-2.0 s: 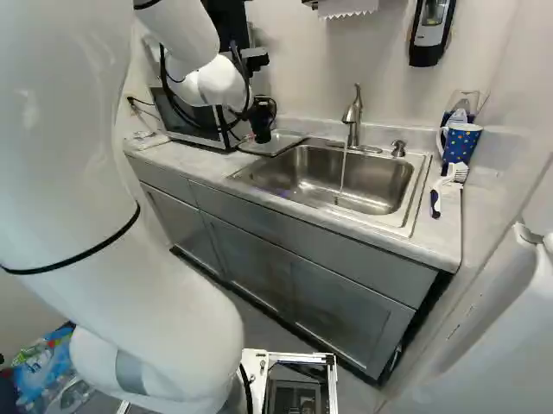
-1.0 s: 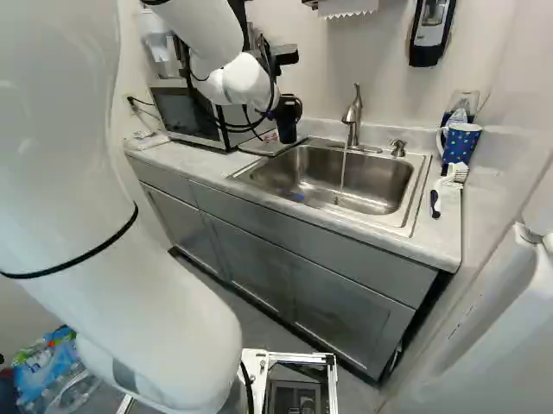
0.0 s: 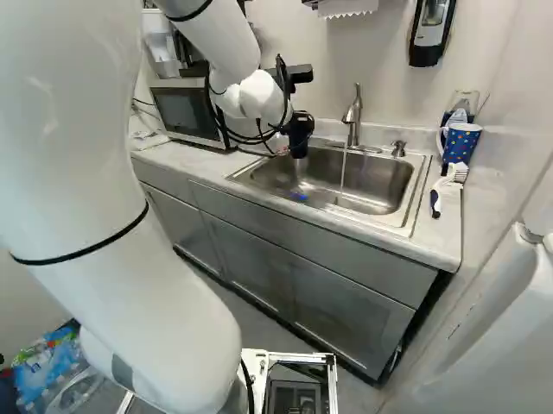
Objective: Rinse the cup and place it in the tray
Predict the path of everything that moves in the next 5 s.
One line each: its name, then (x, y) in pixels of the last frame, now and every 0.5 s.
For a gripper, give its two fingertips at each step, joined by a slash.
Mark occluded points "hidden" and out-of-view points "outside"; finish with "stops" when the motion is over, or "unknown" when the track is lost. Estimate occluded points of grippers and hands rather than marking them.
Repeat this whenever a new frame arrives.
dark blue cup: (299, 134) (300, 140) (303, 144) (307, 147) (311, 147) (321, 152) (332, 155) (337, 156) stops
black robot gripper: (289, 129)/(310, 130) (290, 135)/(311, 137) (293, 140)/(315, 142) (296, 142)/(318, 145) (300, 143)/(322, 146) (311, 147)/(333, 150) (321, 151)/(344, 154) (327, 152)/(349, 155) stops

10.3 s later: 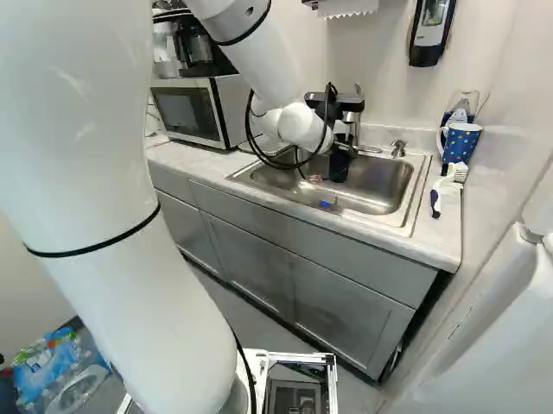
dark blue cup: (340, 156) (340, 156) (340, 156) (340, 156) (340, 156) (338, 156) (335, 156) (327, 156) (315, 153) (307, 144) (307, 138)
black robot gripper: (329, 152)/(352, 155) (329, 152)/(352, 155) (329, 152)/(352, 155) (329, 152)/(352, 155) (329, 152)/(352, 155) (328, 152)/(350, 155) (325, 152)/(347, 155) (317, 151)/(340, 155) (305, 148)/(327, 151) (296, 140)/(319, 143) (296, 134)/(319, 136)

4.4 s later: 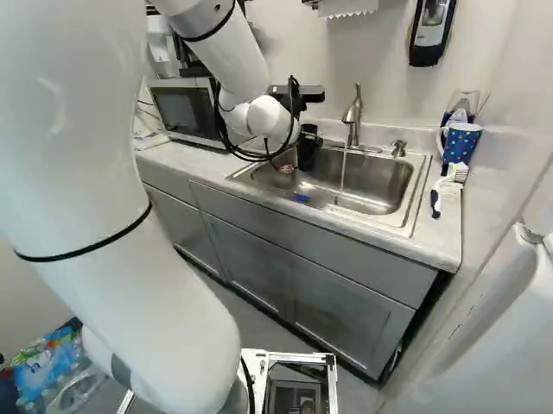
dark blue cup: (307, 146) (307, 139) (307, 135) (307, 135) (306, 135) (306, 135) (306, 134) stops
black robot gripper: (296, 141)/(319, 144) (296, 135)/(319, 137) (296, 131)/(319, 133) (297, 130)/(318, 135) (298, 127)/(317, 138) (299, 125)/(314, 141) (302, 122)/(312, 143) (306, 121)/(308, 144) (309, 121)/(305, 143) (312, 122)/(302, 142) (315, 123)/(300, 140)

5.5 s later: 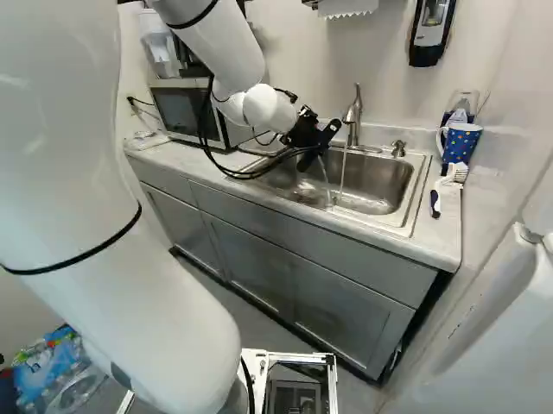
black robot gripper: (317, 124)/(298, 138) (317, 124)/(298, 138) (316, 123)/(299, 139) (312, 121)/(302, 142) (309, 121)/(305, 143) (306, 121)/(309, 143) (302, 123)/(312, 142) (300, 125)/(315, 140) (297, 127)/(317, 138) (296, 130)/(318, 135) (296, 132)/(319, 132)

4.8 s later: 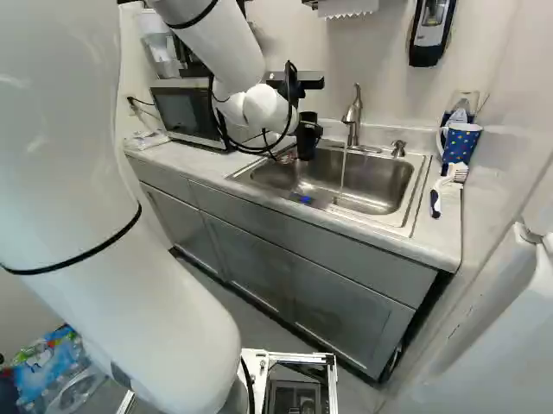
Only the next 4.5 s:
dark blue cup: (307, 135) (307, 135) (305, 132) (295, 120) (283, 112) (272, 112) (264, 110) (264, 111) (265, 117) (266, 120)
black robot gripper: (296, 131)/(319, 133) (296, 132)/(319, 131) (294, 129)/(317, 128) (284, 118)/(306, 116) (273, 110)/(294, 108) (262, 110)/(283, 107) (254, 107)/(275, 104) (254, 109)/(274, 106) (255, 115)/(275, 112) (256, 118)/(275, 115)

